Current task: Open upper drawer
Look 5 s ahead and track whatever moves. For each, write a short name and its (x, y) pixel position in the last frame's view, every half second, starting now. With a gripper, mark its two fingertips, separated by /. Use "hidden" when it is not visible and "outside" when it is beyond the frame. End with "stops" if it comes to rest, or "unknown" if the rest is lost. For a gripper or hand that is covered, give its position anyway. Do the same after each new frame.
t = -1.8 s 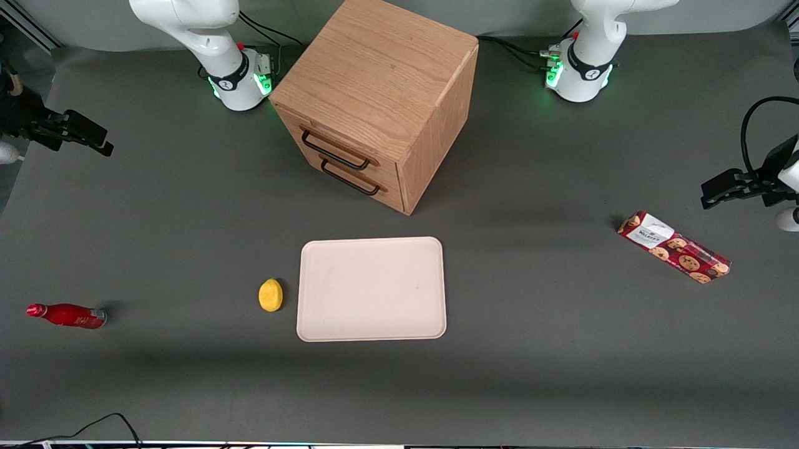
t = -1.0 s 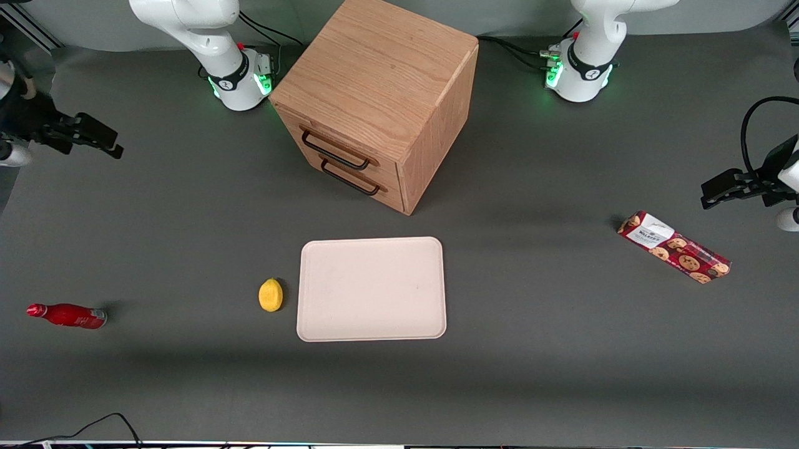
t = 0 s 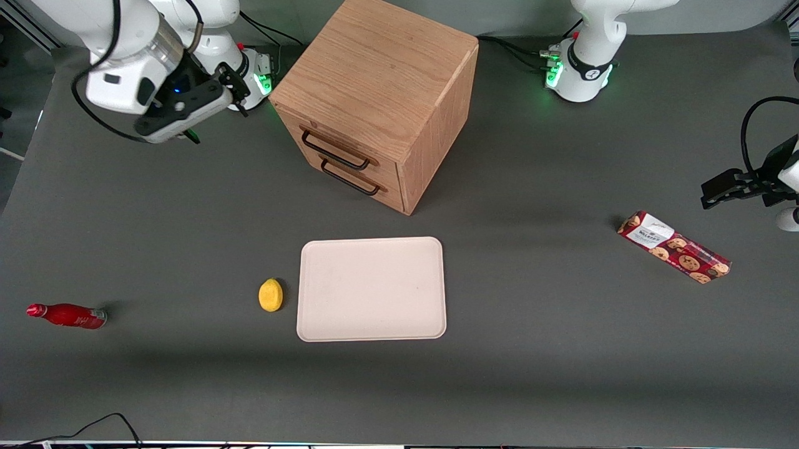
wooden upper drawer with black handle: (368, 110) (368, 110) (368, 110) (368, 110) (368, 110) (368, 110) (368, 110) (368, 110) (365, 114) (360, 122) (351, 135)
gripper: (201, 140)/(245, 114) (247, 165)/(270, 125) (274, 174)/(290, 133) (295, 187)/(311, 149) (315, 182)/(331, 146) (315, 183)/(333, 150) (316, 184)/(335, 151) (319, 186)/(338, 154) (319, 187)/(338, 155) (309, 197)/(329, 166) (295, 214)/(317, 184)

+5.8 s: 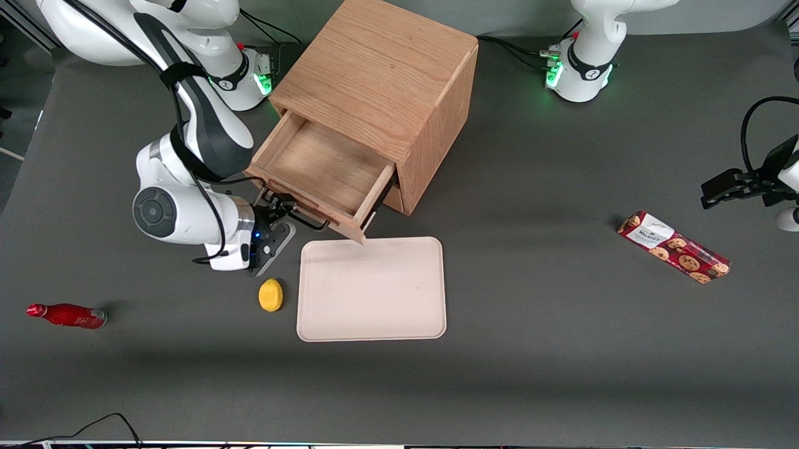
wooden upper drawer with black handle: (335, 160) (326, 173) (317, 186) (312, 193) stops
gripper: (273, 242)/(296, 213) (257, 257)/(281, 229) (242, 266)/(268, 238) (237, 277)/(264, 248) (235, 280)/(261, 252) (235, 281)/(260, 253) (230, 281)/(257, 252) (198, 273)/(230, 244) (120, 229)/(165, 213) (105, 160)/(154, 160) (118, 119)/(165, 120)

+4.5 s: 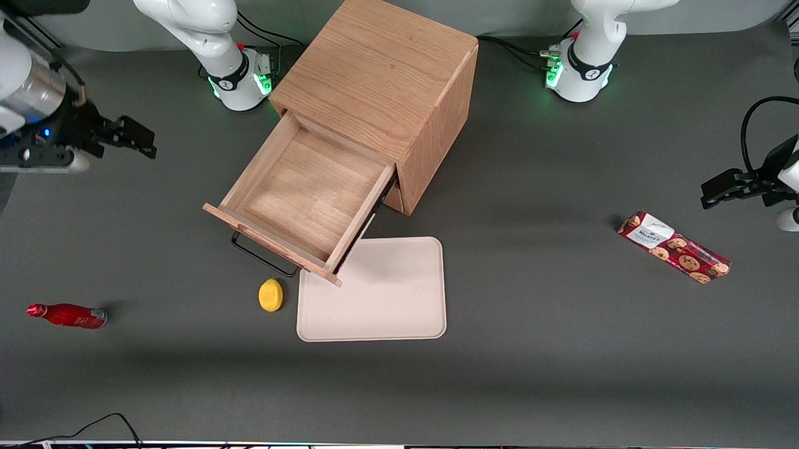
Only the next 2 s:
gripper: (105, 155)/(154, 155) (118, 117)/(164, 117) (116, 125)/(161, 121) (118, 147)/(164, 139) (126, 137)/(171, 133)

